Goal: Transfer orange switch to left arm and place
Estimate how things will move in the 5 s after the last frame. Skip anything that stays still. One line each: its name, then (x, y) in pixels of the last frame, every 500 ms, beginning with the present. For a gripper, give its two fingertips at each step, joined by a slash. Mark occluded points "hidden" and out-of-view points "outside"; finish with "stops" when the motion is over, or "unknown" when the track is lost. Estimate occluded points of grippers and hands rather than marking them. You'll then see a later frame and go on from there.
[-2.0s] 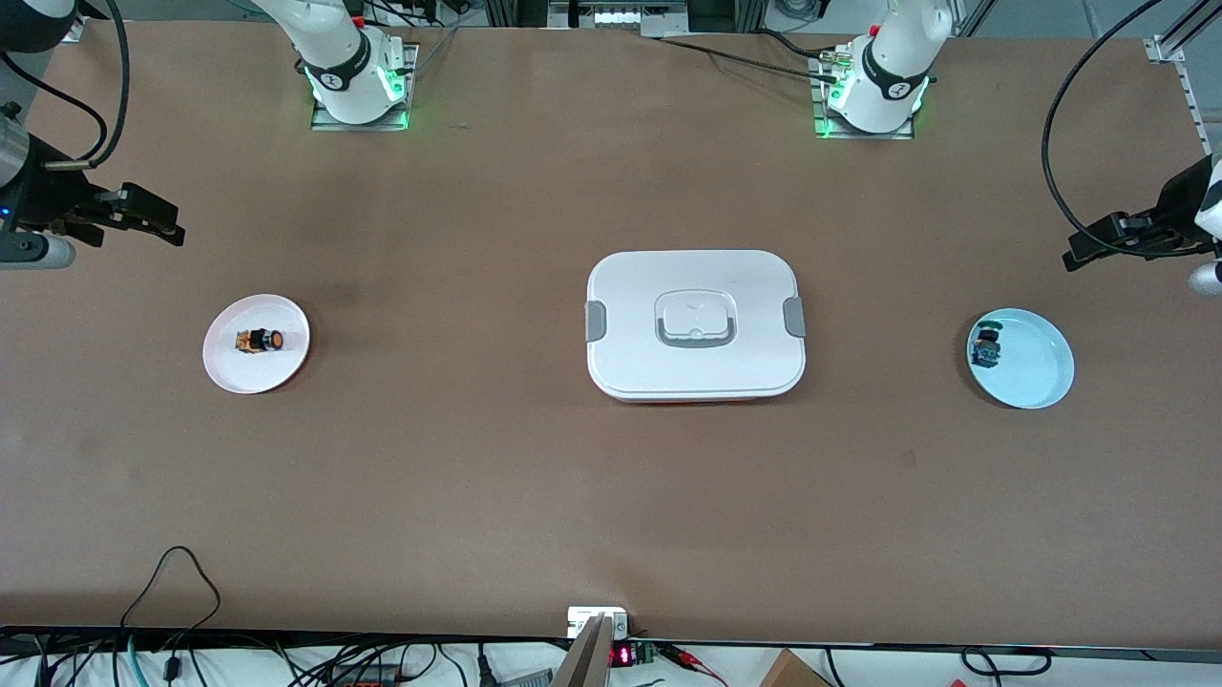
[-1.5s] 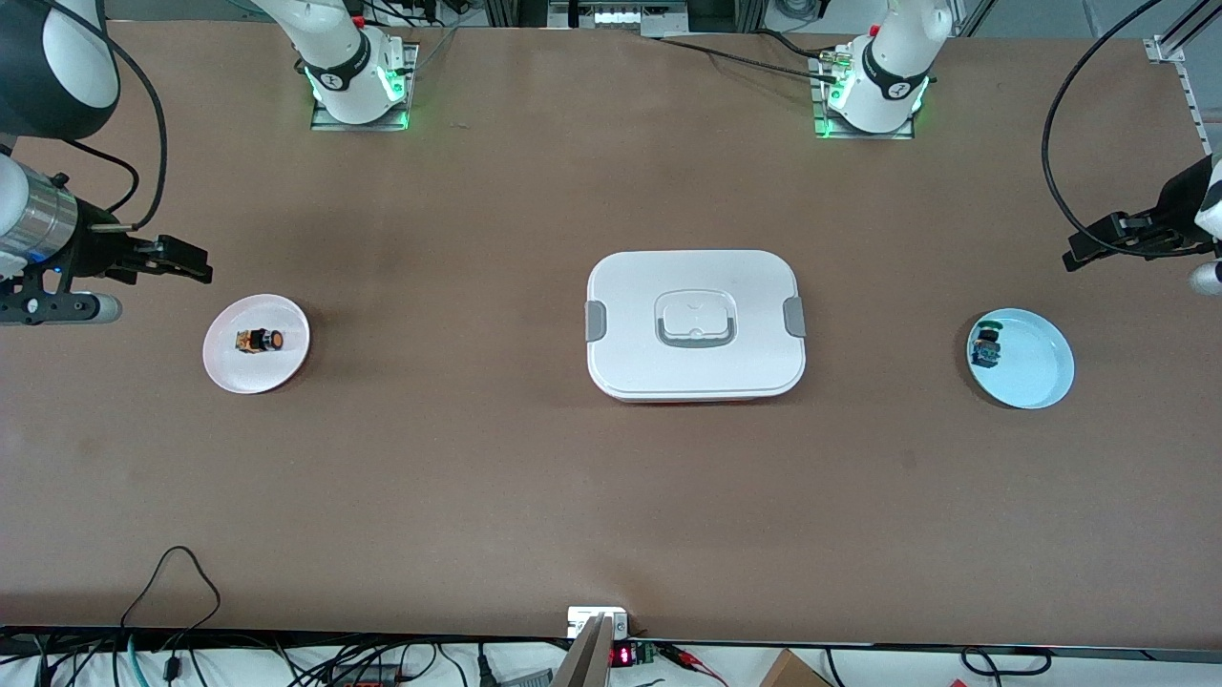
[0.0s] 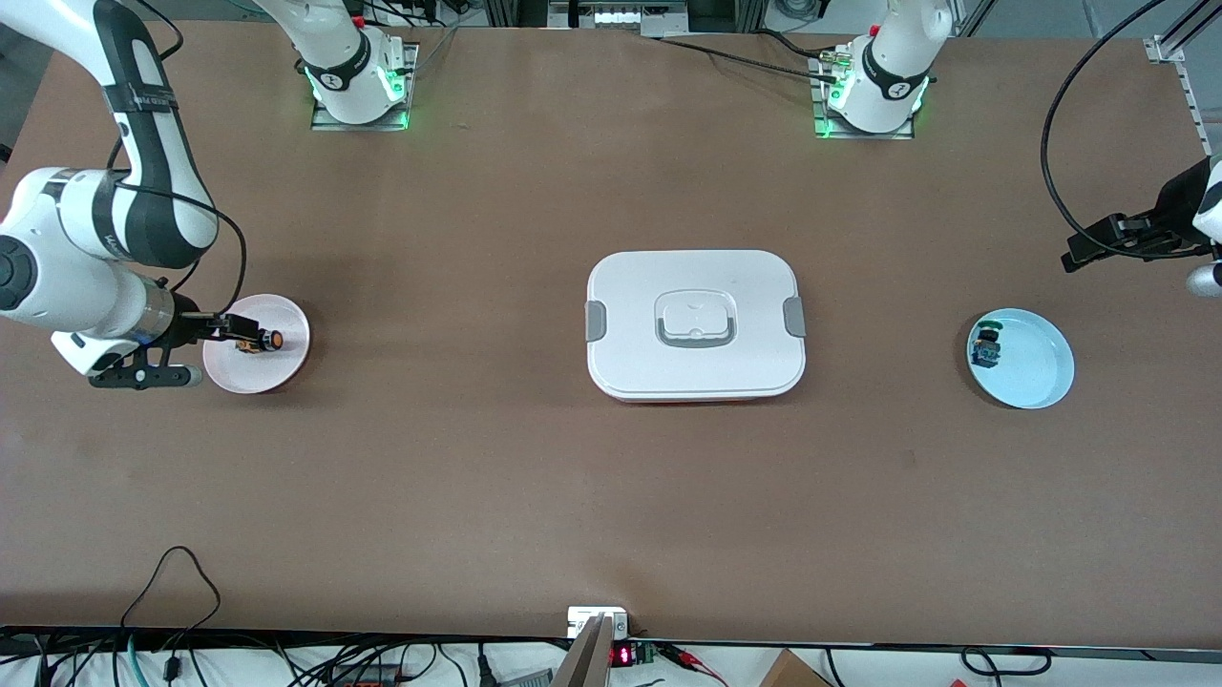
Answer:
orange and black switch: (260, 342) (260, 342) (260, 342) (260, 342) (260, 342) (260, 341) (260, 337) (255, 325) (247, 314) (305, 279) (362, 244)
robot's right gripper: (195, 338)/(251, 337) (215, 342)/(267, 339) (221, 347)/(271, 346) (229, 347)/(278, 346) (233, 344)/(281, 343) (236, 345)/(285, 341) (245, 347)/(281, 342) (239, 338)/(276, 331) (223, 335)/(263, 323) (267, 320)/(307, 300) (355, 269)/(390, 235)

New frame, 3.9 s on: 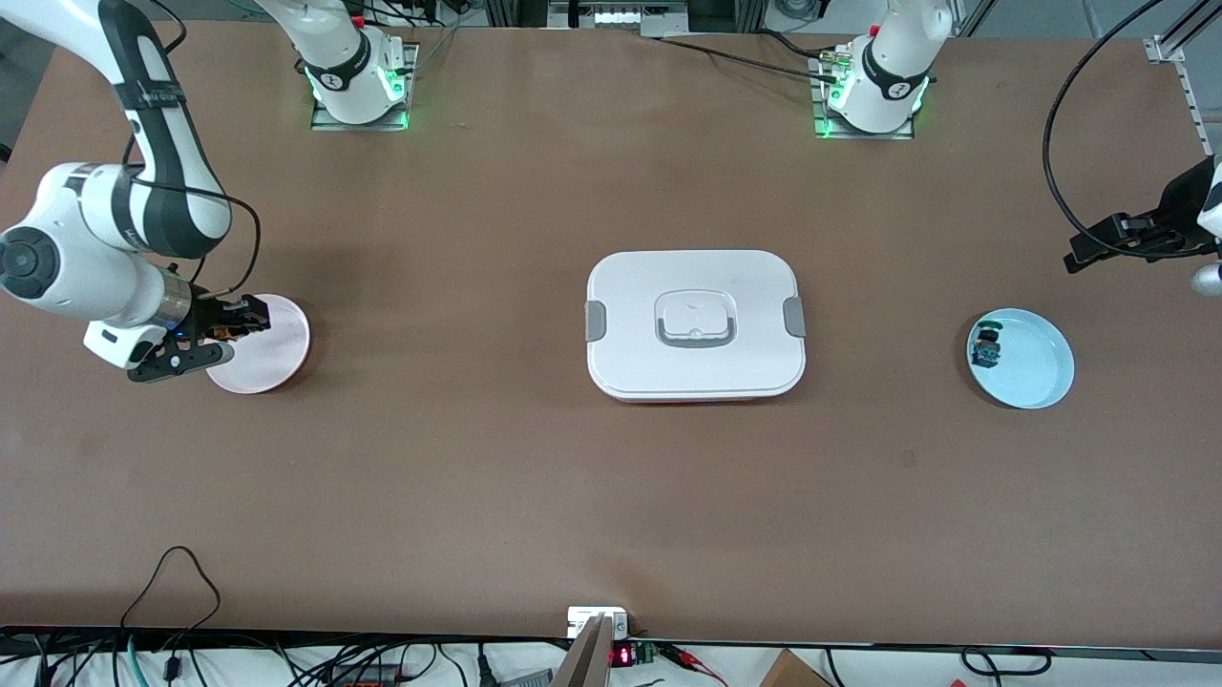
orange and black switch: (241, 319) (298, 284) (355, 249) (441, 193) (505, 164) (540, 162) (573, 169) (607, 158) (640, 144) (674, 131) (676, 130)
robot's left gripper: (1070, 266)/(1142, 257) (1070, 266)/(1143, 257) (1073, 266)/(1146, 257) (1075, 270)/(1148, 261) (1064, 264)/(1135, 255) (977, 185)/(1009, 196) (984, 204)/(980, 216) (953, 213)/(937, 225) (804, 214)/(797, 225) (701, 197)/(711, 201) (724, 163)/(732, 171)
robot's right gripper: (223, 334)/(263, 324) (261, 322)/(301, 303) (344, 276)/(380, 246) (438, 226)/(458, 175) (517, 191)/(522, 132) (556, 188)/(552, 126) (588, 206)/(587, 144) (627, 205)/(631, 141) (661, 187)/(667, 121) (690, 166)/(694, 102) (690, 166)/(694, 103)

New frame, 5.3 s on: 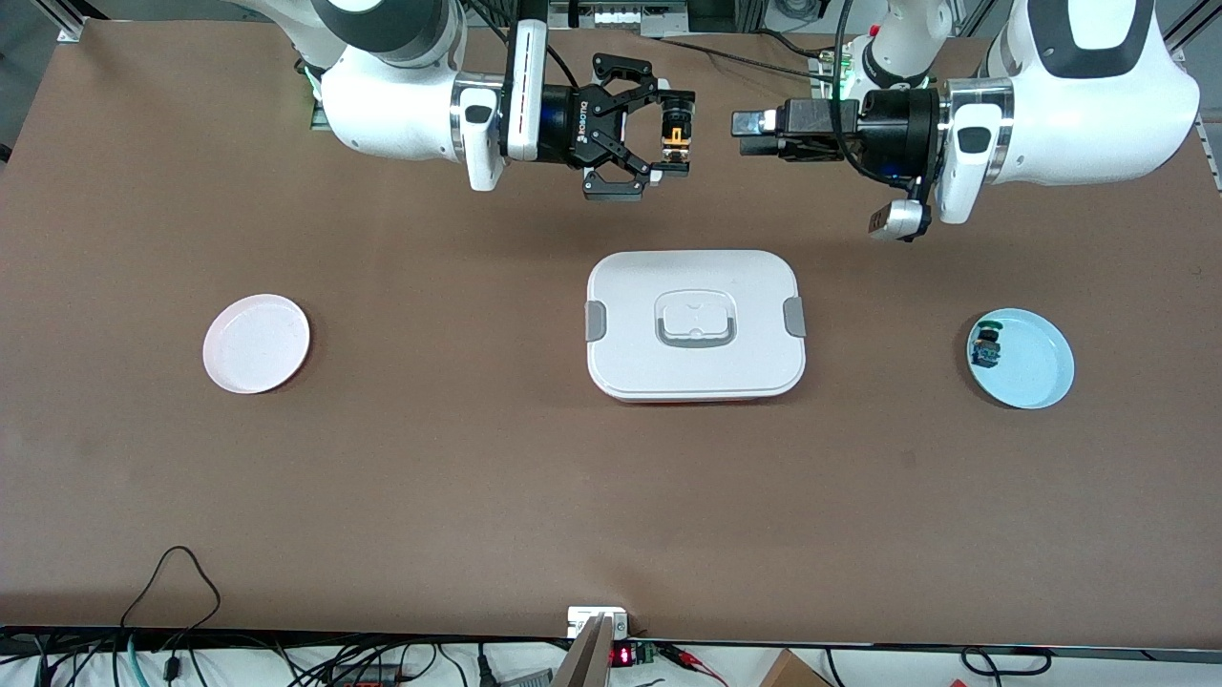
orange and black switch: (676, 130) (676, 130) (676, 131) (674, 134) (692, 143) (755, 175) (912, 231) (1037, 275) (1060, 322) (1047, 342) (1043, 353)
robot's left gripper: (731, 125)/(738, 145) (706, 118)/(709, 141) (679, 111)/(686, 134) (662, 121)/(667, 133) (668, 126)/(672, 138) (723, 155)/(725, 166) (899, 224)/(904, 232) (1029, 266)/(1051, 269) (1049, 316)/(1075, 317) (1040, 338)/(1066, 338) (1033, 354)/(1059, 354)
robot's right gripper: (690, 166)/(694, 103) (689, 167)/(694, 104) (689, 166)/(694, 103) (687, 168)/(692, 105) (681, 176)/(688, 96) (657, 193)/(668, 108) (580, 228)/(590, 144) (489, 232)/(487, 150) (396, 276)/(416, 215) (299, 296)/(351, 268) (215, 283)/(277, 277)

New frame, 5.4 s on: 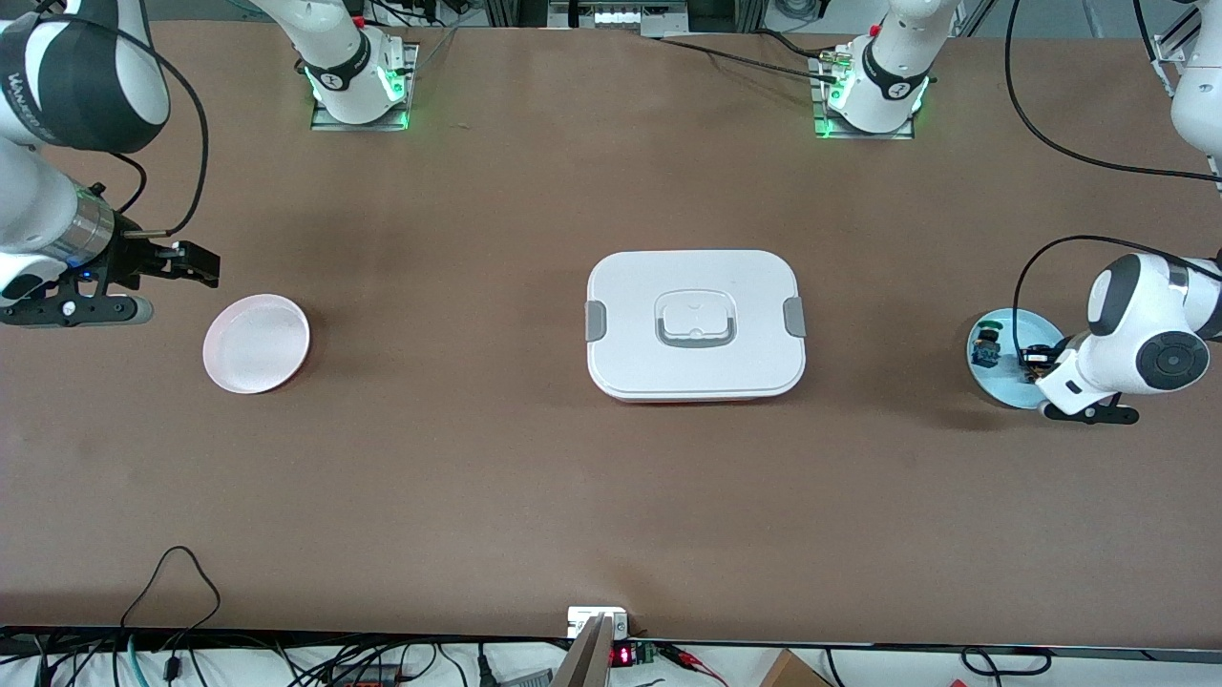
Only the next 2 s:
robot's left gripper: (1029, 359)/(1061, 360) (1030, 375)/(1088, 375) (1072, 379)/(1143, 377) (1065, 331)/(1147, 332) (1093, 262)/(1171, 262)
robot's right gripper: (138, 283)/(210, 281) (115, 268)/(191, 271) (126, 297)/(200, 301) (116, 284)/(191, 284) (113, 277)/(189, 277)

